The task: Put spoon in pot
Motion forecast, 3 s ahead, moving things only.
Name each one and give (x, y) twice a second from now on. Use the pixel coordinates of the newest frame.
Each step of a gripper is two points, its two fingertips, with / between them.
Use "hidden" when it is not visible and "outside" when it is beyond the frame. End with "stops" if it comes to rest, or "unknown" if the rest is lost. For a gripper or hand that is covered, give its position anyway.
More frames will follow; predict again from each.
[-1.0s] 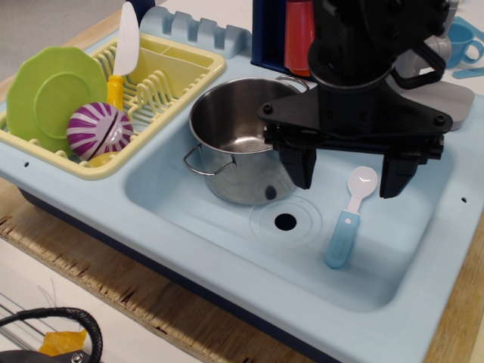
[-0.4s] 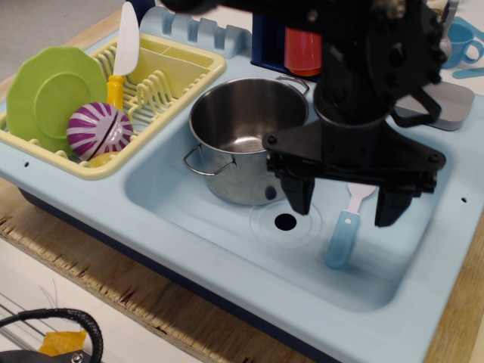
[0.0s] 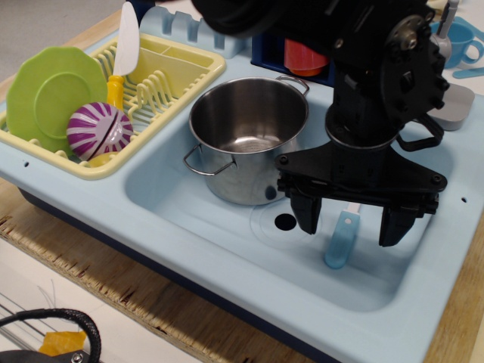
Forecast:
white spoon with blue handle: (350, 217) (350, 217) (347, 218) (355, 219) (353, 186) (300, 150) (247, 114)
black robot gripper: (310, 233)/(386, 245) (308, 240)/(377, 249) (312, 240)/(361, 245) (334, 243)/(366, 247) (332, 214)/(366, 218) (282, 178)/(314, 180) (231, 141)/(262, 141)

